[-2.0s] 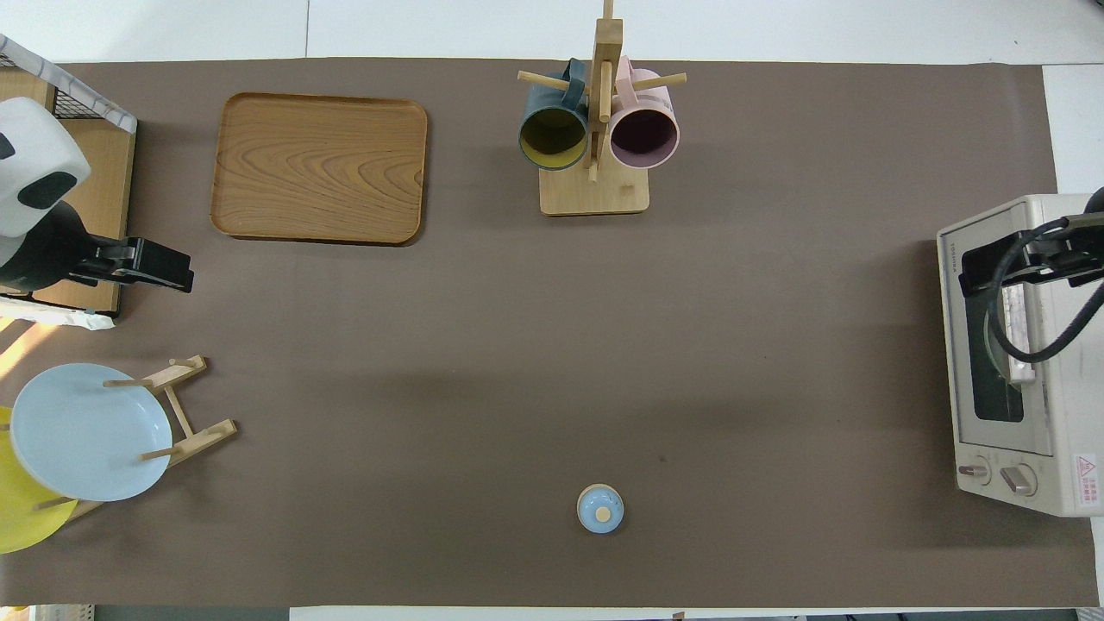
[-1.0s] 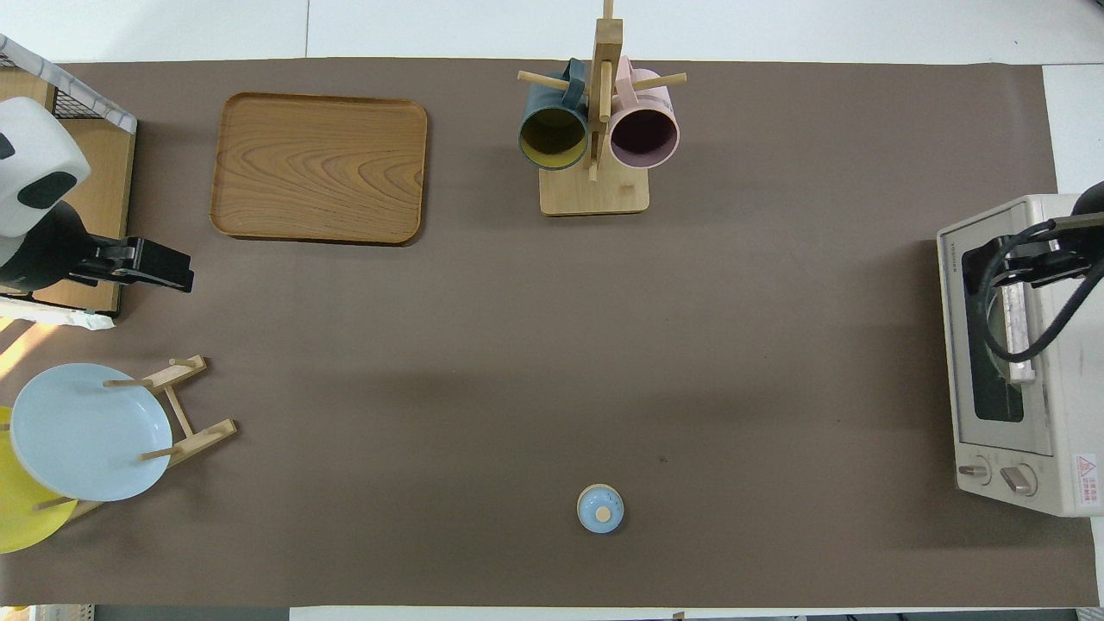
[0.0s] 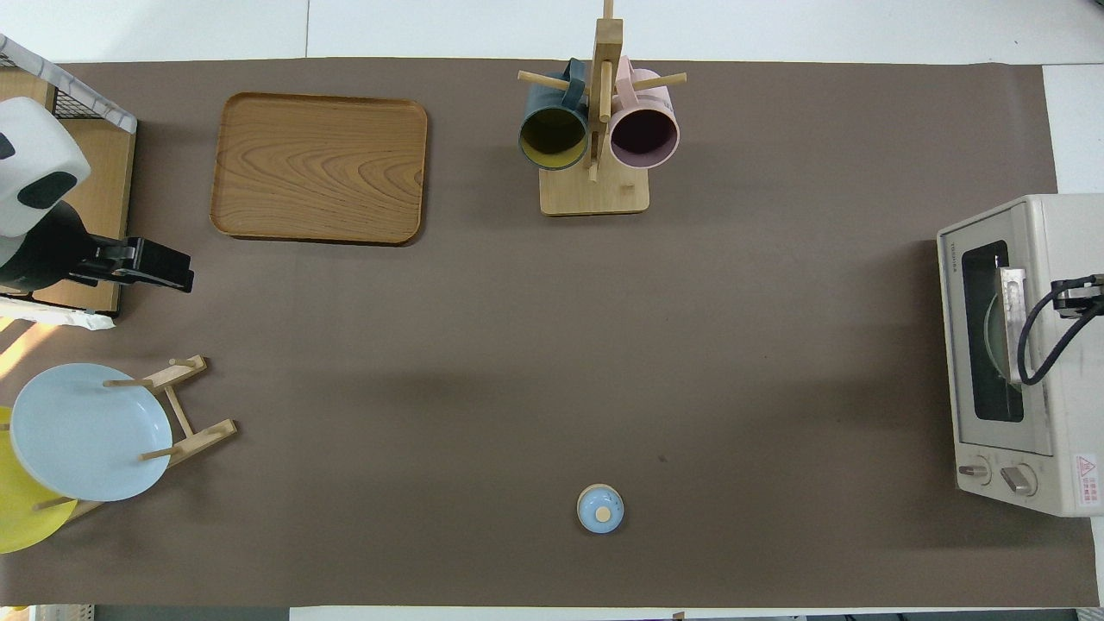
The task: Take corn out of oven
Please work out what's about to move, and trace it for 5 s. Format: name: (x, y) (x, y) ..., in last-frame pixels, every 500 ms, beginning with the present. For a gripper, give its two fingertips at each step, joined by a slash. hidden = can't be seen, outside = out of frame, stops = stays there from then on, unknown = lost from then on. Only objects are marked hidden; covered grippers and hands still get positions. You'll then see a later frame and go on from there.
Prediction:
toaster oven door: (995, 328) (995, 328) (995, 328) (983, 329) (934, 332) (899, 337) stops
pale green plate: (1040, 333) (1040, 333) (1040, 333) (1040, 333) hidden hidden hidden hidden hidden (969, 328) (921, 325)
yellow corn cob: hidden hidden hidden (1033, 338) hidden hidden hidden hidden hidden hidden (928, 322)
robot's right gripper: (1067, 314)/(1067, 314) (1034, 318)/(1034, 318) (1022, 321)/(1022, 321) (990, 321)/(990, 321) (895, 321)/(895, 321) (843, 311)/(842, 311) (834, 316)/(833, 316) (888, 314)/(870, 314) (911, 319)/(883, 319) (915, 329)/(890, 329) (870, 329)/(867, 329)

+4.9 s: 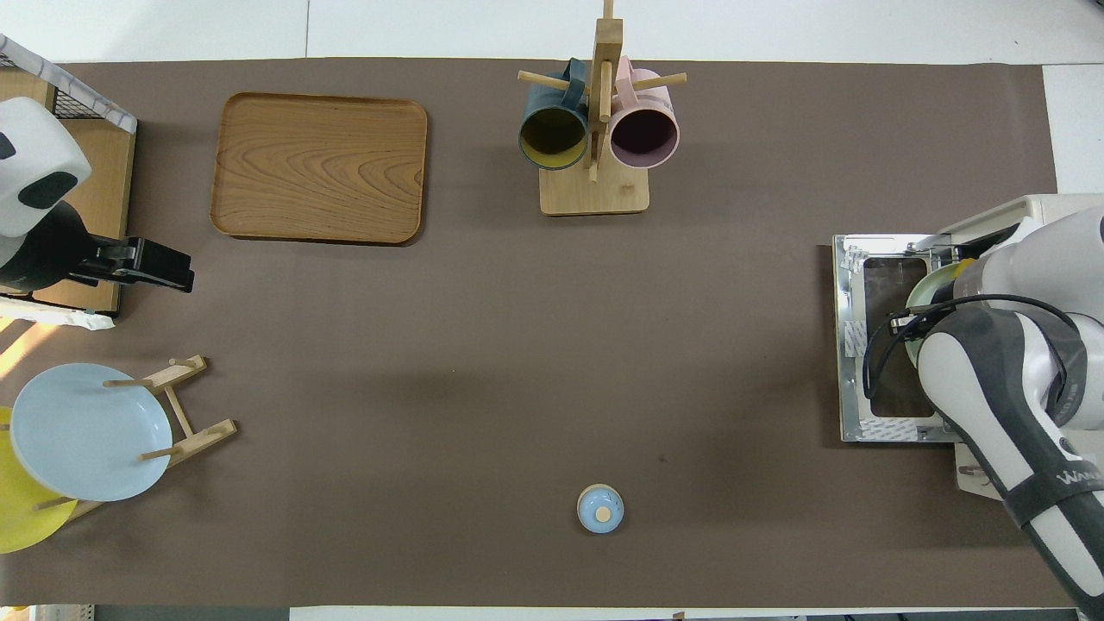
toaster oven door: (895, 338) (895, 338) (895, 338) (895, 338) (895, 338) (895, 338) (895, 338) (924, 334) (964, 330) (995, 328) (995, 328)
pale green plate: (969, 326) (789, 324) (610, 334) (583, 343) hidden (581, 343) stops
yellow corn cob: (973, 323) (806, 319) (633, 332) (592, 343) hidden (583, 343) (583, 343) (584, 343) (586, 343) (587, 342) (566, 323)
robot's left gripper: (181, 278)/(92, 274) (182, 278)/(93, 274) (182, 277)/(92, 272) (178, 276)/(88, 272) (186, 266)/(97, 262) (356, 284)/(274, 279) (529, 317)/(457, 309) (596, 341)/(534, 332) (611, 349)/(550, 340) (604, 353)/(565, 346) (587, 335)/(552, 332)
robot's right gripper: (901, 331)/(898, 331) (750, 322)/(748, 322) (557, 334)/(555, 334) (535, 325)/(517, 322) (616, 288)/(610, 288) (760, 313)/(759, 313) (830, 330)/(829, 330) (842, 328)/(842, 328) (1016, 315)/(1015, 315) (1012, 290)/(998, 292) (971, 248)/(887, 264)

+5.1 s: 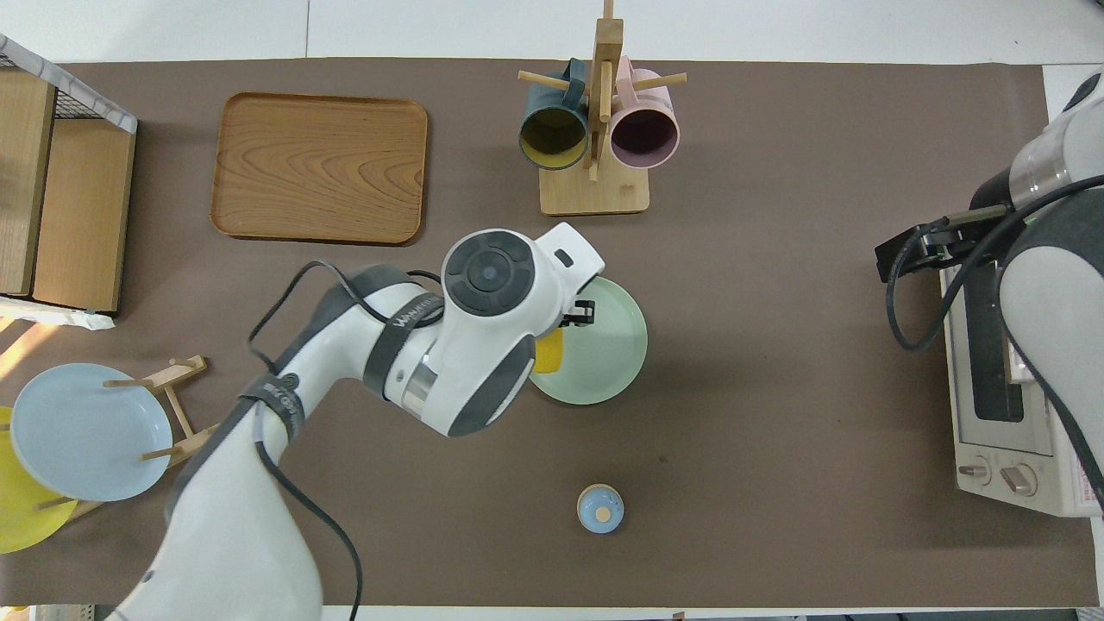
yellow corn cob: (547, 307) (389, 224) (304, 177) (308, 150) (312, 149) stops
robot's left gripper: (563, 316)/(527, 315) (407, 229)/(369, 234) (318, 171)/(283, 177) (324, 154)/(291, 160) (333, 152)/(282, 159) (310, 139)/(249, 147) (196, 176)/(115, 187) (157, 269)/(66, 281) (161, 287)/(70, 298) stops
robot's right gripper: (971, 254)/(883, 270) (1006, 268)/(915, 280) (1023, 282)/(931, 293) stops

